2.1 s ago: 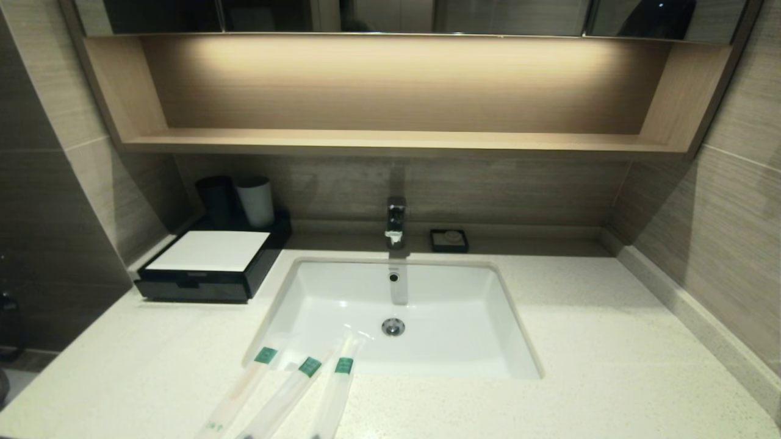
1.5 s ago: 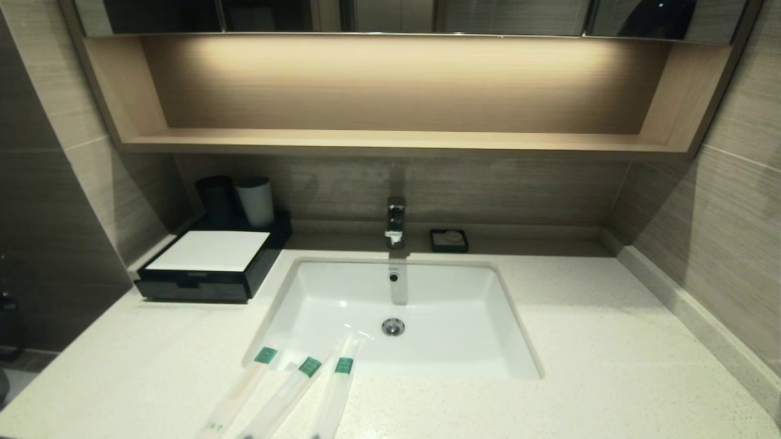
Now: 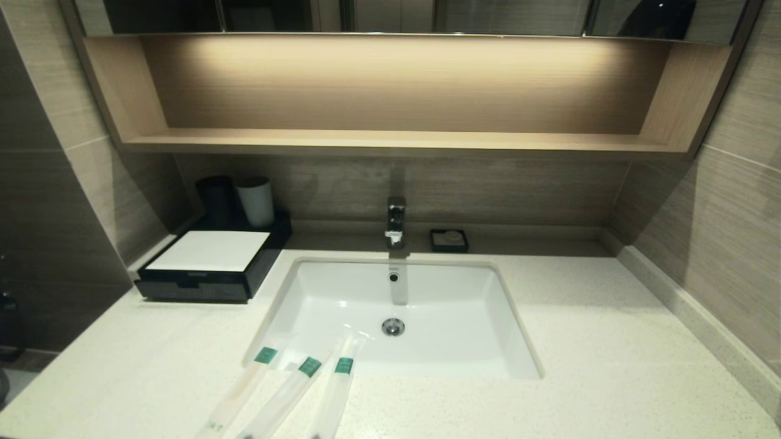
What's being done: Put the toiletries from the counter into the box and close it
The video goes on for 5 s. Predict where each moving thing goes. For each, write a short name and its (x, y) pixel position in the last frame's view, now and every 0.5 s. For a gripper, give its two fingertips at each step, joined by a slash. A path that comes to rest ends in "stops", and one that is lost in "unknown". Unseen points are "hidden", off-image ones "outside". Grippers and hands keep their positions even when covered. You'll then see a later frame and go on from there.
robot's left gripper: outside outside outside outside (38, 217)/(41, 217) (104, 233)/(106, 233) (140, 268)/(141, 267) (152, 278)/(154, 277) (165, 275)/(166, 275) (176, 271)/(178, 271) (182, 274)/(183, 273)

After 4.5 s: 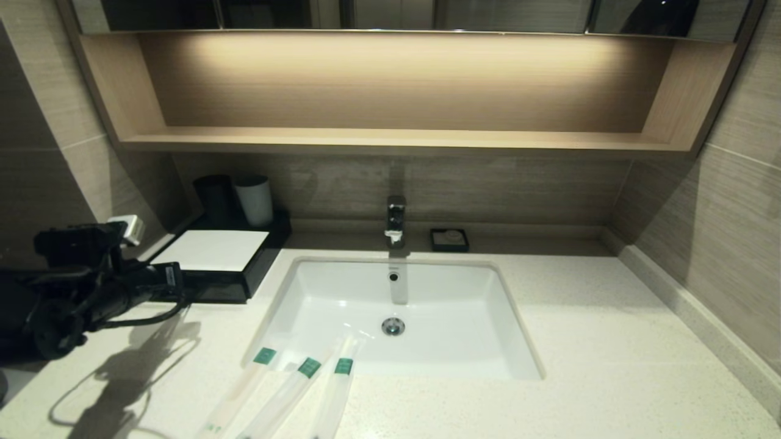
robot's left gripper: (175, 271)/(177, 271) (182, 273)/(183, 273) (182, 276)/(184, 276) (185, 282)/(186, 282) (188, 282)/(189, 282) (189, 284)/(191, 284) stops

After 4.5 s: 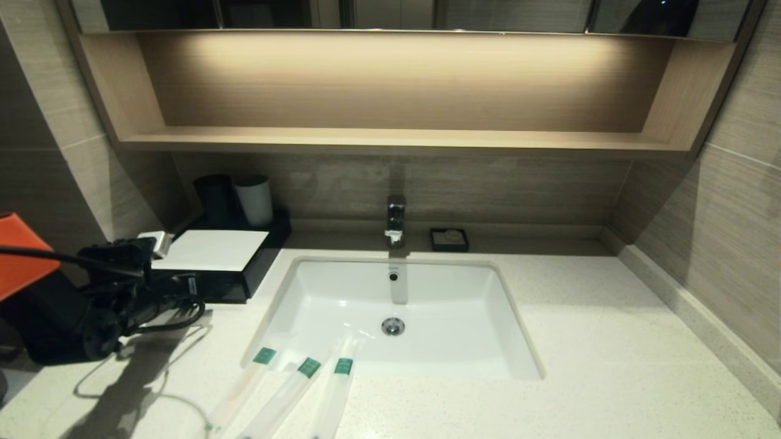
black box drawer: (204, 270) (202, 271) (201, 273) (195, 281) (190, 287) (187, 292) (184, 295) (182, 298) (180, 300) stops
robot's left gripper: (194, 281)/(195, 281) (194, 284)/(195, 284) (194, 290)/(195, 290) (190, 299)/(192, 299) (186, 307)/(188, 307) (184, 309)/(185, 309) (180, 313)/(181, 313) (175, 316)/(177, 316) (172, 320)/(173, 320) (168, 324)/(170, 324) (166, 327)/(167, 327)

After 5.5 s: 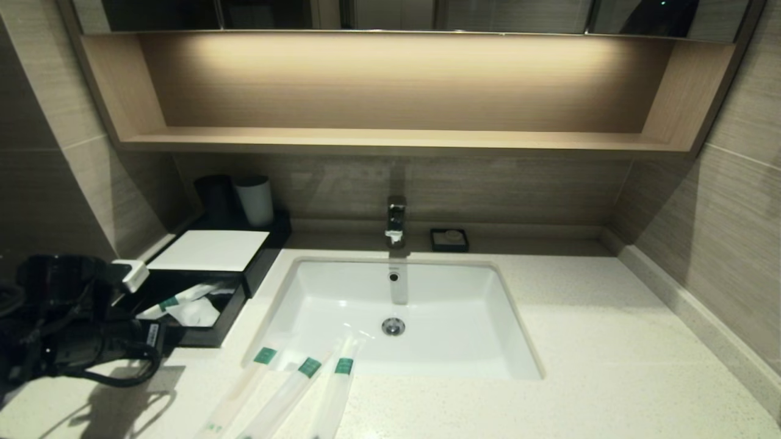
robot's left gripper: (160, 333)/(161, 333) (147, 322)/(149, 323) (172, 328)/(174, 328) (213, 324)/(214, 324) (242, 313)/(243, 313) (256, 321)/(258, 322) (260, 325)/(261, 325) (263, 325)/(276, 330) (253, 329)/(290, 342) (251, 332)/(296, 348) (253, 335)/(301, 351)

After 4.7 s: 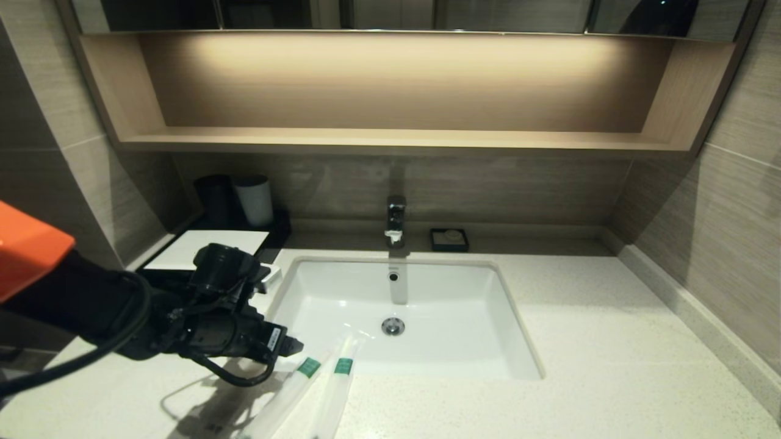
toiletry packet with green label: (242, 391) (242, 391) (242, 391) (242, 391) (242, 391) (242, 391) (242, 391) (243, 385) (230, 358) (203, 323) (165, 297)
robot's left gripper: (252, 334)/(299, 349) (252, 337)/(301, 353) (251, 342)/(301, 356) (252, 344)/(302, 359) (249, 346)/(300, 361) (251, 346)/(293, 358) (267, 350)/(277, 353) (266, 338)/(275, 341) (258, 311)/(269, 314) (227, 273)/(239, 275) (171, 247)/(183, 248)

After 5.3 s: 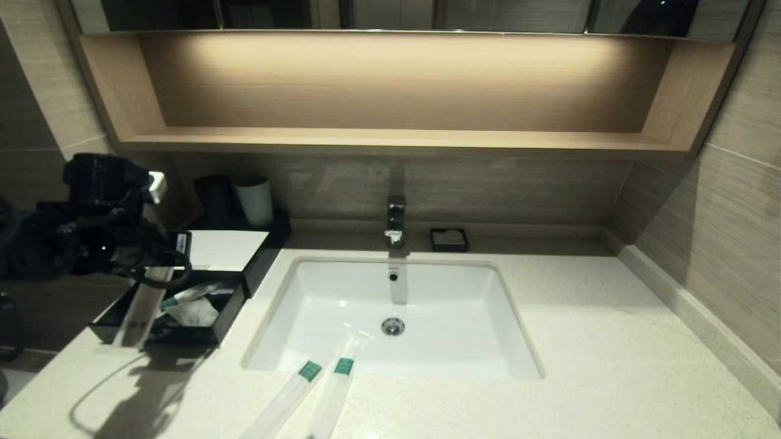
toiletry packet with green label: (149, 291) (148, 296) (149, 305) (147, 313) (146, 316) (151, 318) (154, 317) (155, 317) (157, 315) (159, 313) (161, 310)
robot's left gripper: (162, 249)/(175, 249) (156, 258)/(168, 258) (159, 270)/(171, 270) (157, 280)/(169, 280) (157, 285)/(169, 286) (163, 289)/(174, 290) (165, 288)/(176, 288) stops

